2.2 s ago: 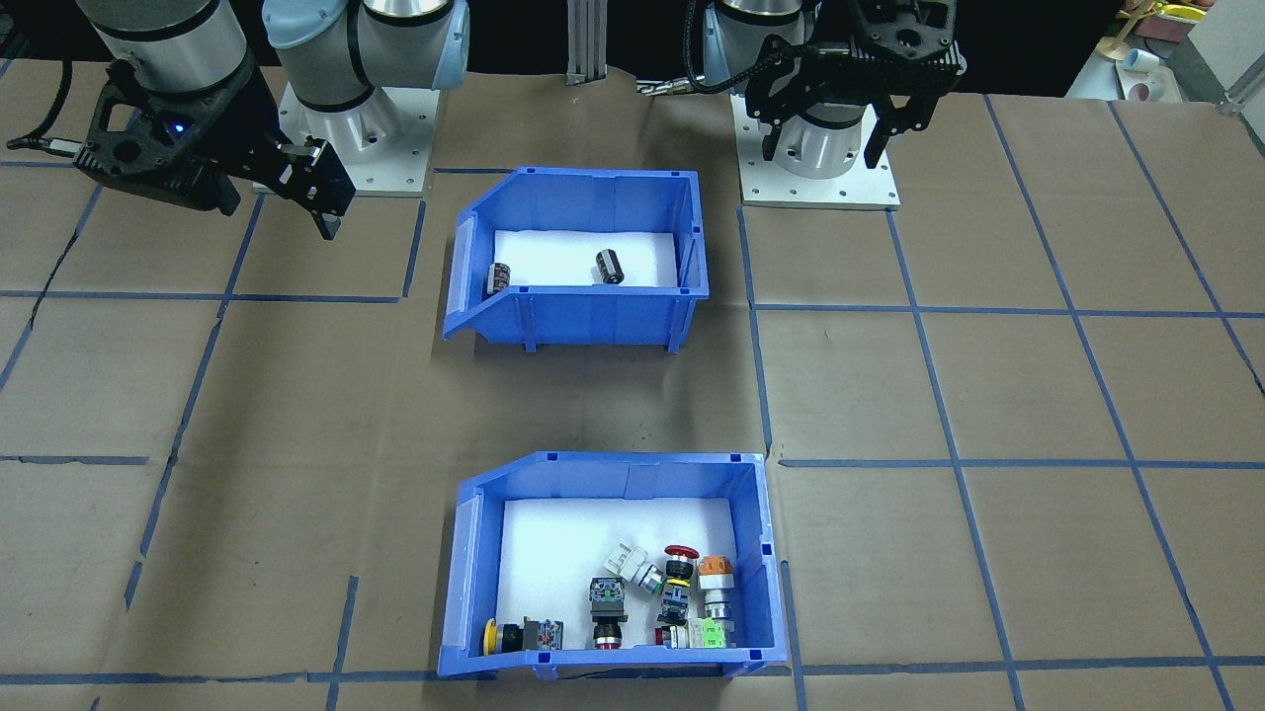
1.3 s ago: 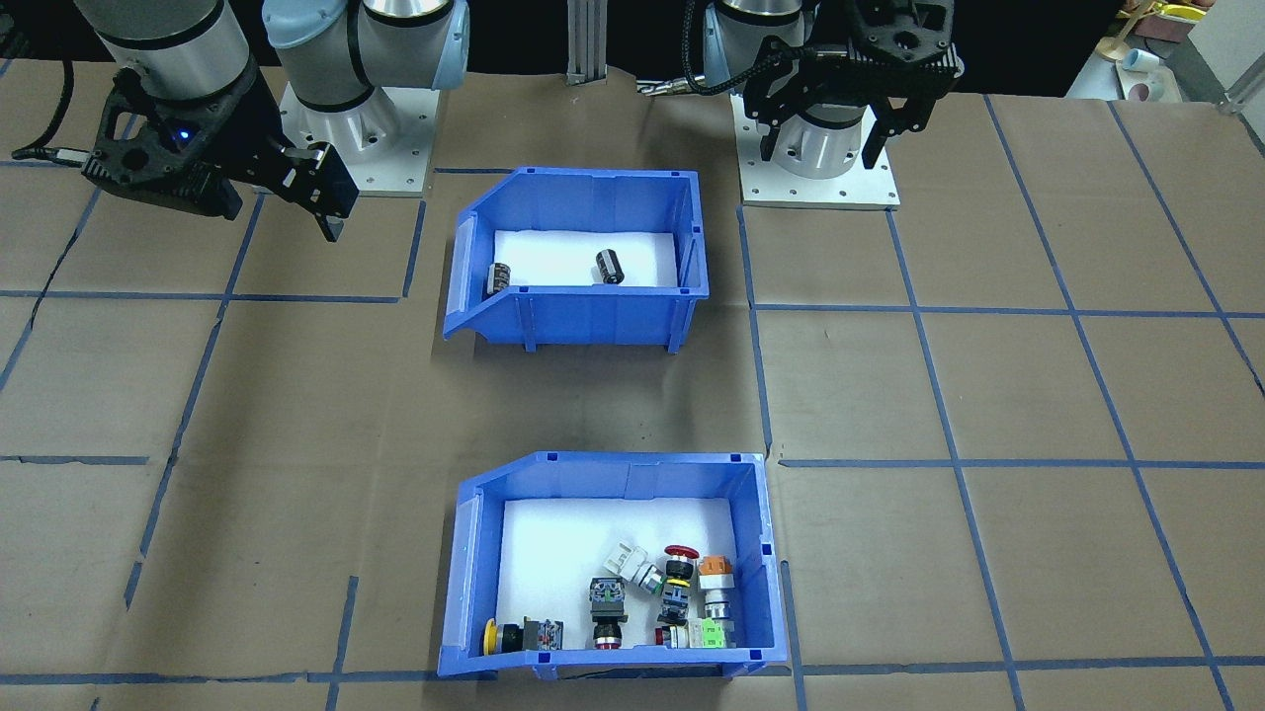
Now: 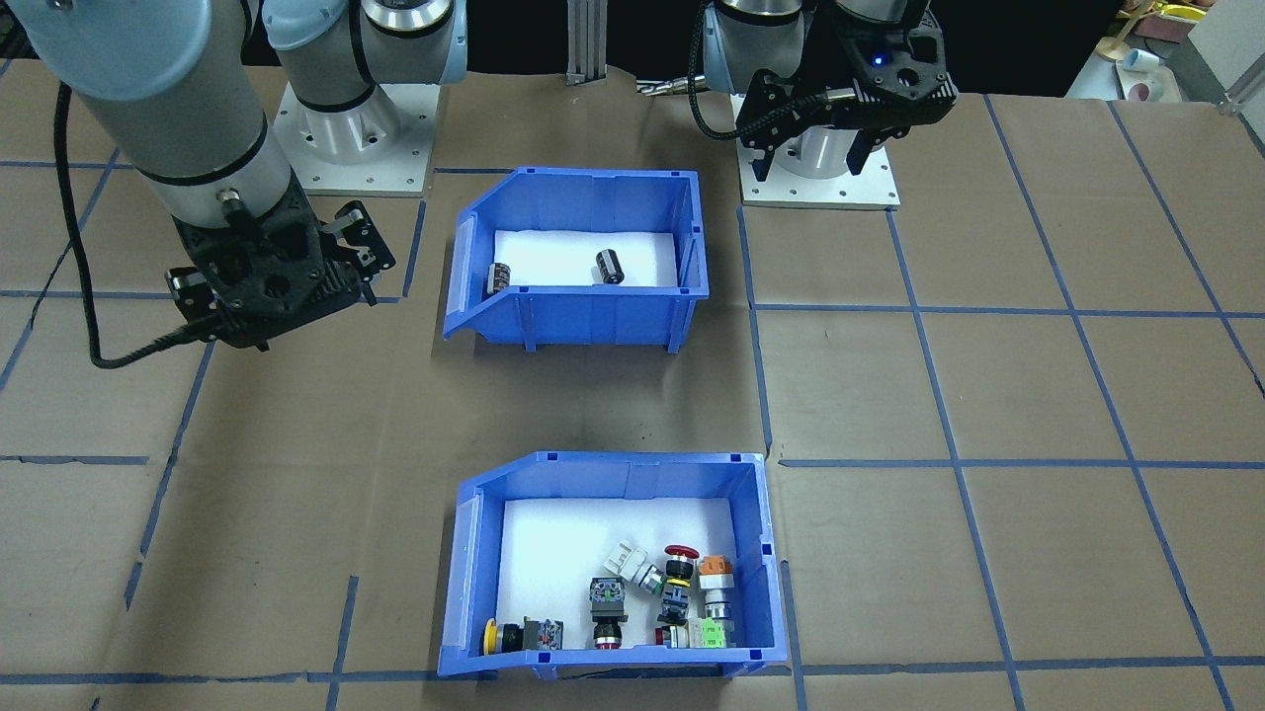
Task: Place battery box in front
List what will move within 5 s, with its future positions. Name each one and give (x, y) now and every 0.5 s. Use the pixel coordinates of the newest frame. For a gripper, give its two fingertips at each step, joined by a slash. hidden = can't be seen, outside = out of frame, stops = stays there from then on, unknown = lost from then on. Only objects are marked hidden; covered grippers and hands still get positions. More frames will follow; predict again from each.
blue bin with dark batteries: (579, 259) (579, 259) (579, 259) (579, 259) (579, 259) (579, 259) (578, 259) (576, 259) (607, 270) (646, 290) (664, 376)
blue bin with colourful push buttons: (613, 565) (613, 565) (613, 565) (613, 565) (613, 565) (613, 565) (598, 564) (571, 561) (440, 560) (288, 554) (240, 483)
robot's left gripper: (849, 170)/(762, 176) (804, 157)/(740, 193) (707, 129)/(677, 181) (656, 129)/(653, 178) (623, 150)/(626, 191) (611, 163)/(614, 205) (608, 201)/(609, 212) (602, 213)/(602, 213) (609, 212)/(609, 212) (678, 240)/(678, 240) (745, 285)/(745, 285)
robot's right gripper: (366, 300)/(267, 341) (458, 342)/(391, 415) (566, 357)/(546, 442) (625, 390)/(622, 471) (645, 416)/(645, 494) (647, 448)/(647, 487) (650, 470)/(650, 475) (633, 466)/(633, 470) (509, 475)/(508, 479) (350, 454)/(349, 458) (232, 400)/(230, 404)

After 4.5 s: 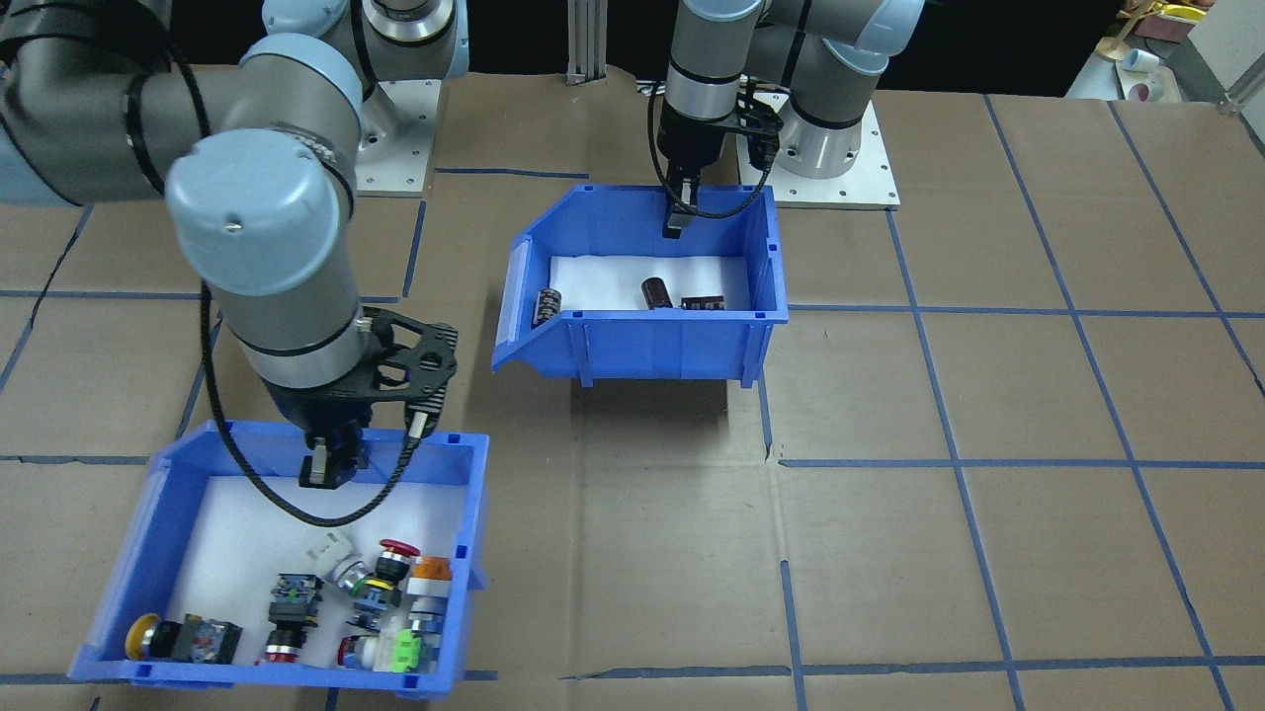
blue bin with dark batteries: (644, 284) (663, 371) (682, 457) (657, 514) (613, 557) (573, 597) stops
blue bin with colourful push buttons: (291, 559) (243, 487) (196, 415) (196, 372) (217, 341) (237, 313) (259, 304) (280, 294) (349, 296) (429, 302) (493, 307)
robot's left gripper: (673, 237)/(673, 237) (742, 281)/(742, 281) (738, 378)/(738, 378) (662, 466)/(662, 466) (627, 506)/(627, 506) (602, 512)/(602, 513) (604, 469)/(611, 547) (629, 456)/(629, 535) (731, 380)/(678, 442) (850, 286)/(757, 302) (864, 214)/(768, 208)
robot's right gripper: (360, 457)/(359, 461) (236, 403)/(235, 408) (210, 330)/(209, 334) (226, 281)/(225, 284) (250, 250)/(249, 253) (269, 235)/(268, 239) (286, 222)/(286, 225) (309, 219)/(308, 222) (380, 210)/(379, 213) (465, 230)/(465, 232) (530, 236)/(529, 238)

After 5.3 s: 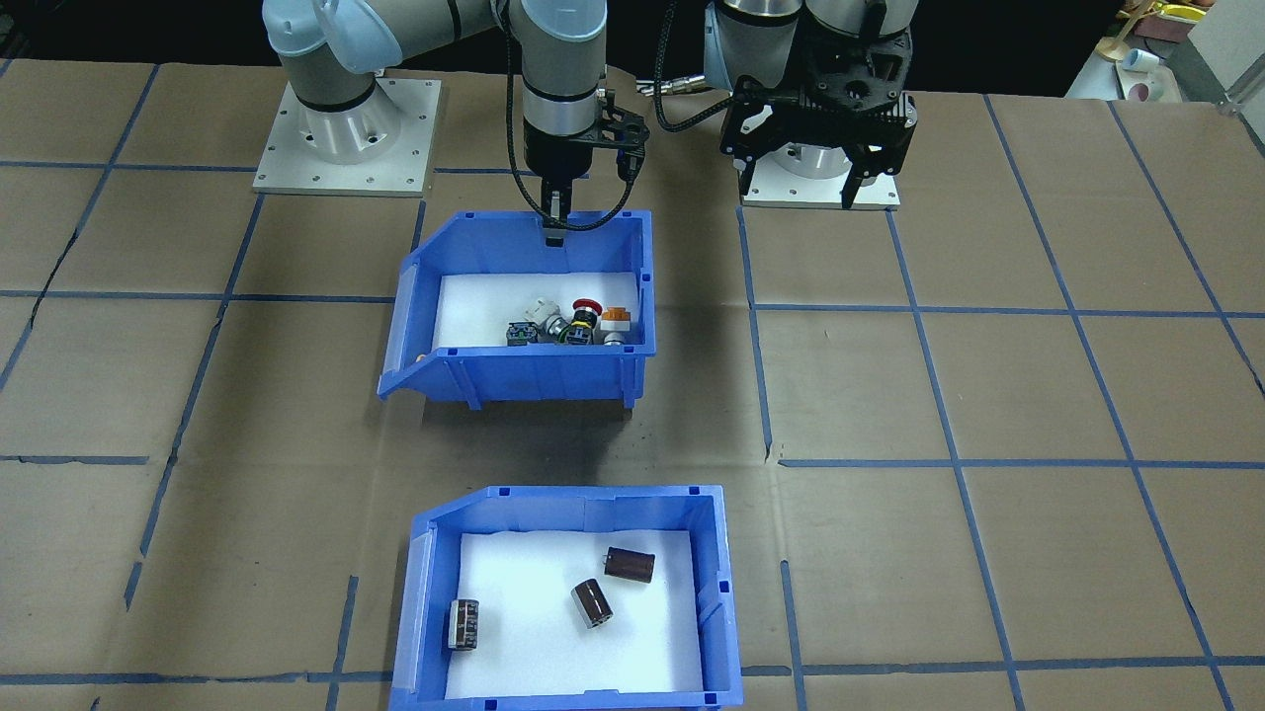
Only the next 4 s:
robot's right gripper: (557, 234)/(555, 248) (559, 212)/(554, 261) (549, 205)/(539, 253) (506, 225)/(474, 274) (448, 242)/(374, 285) (357, 261)/(259, 270) (331, 277)/(231, 266) (344, 291)/(245, 277) (346, 294)/(247, 281)

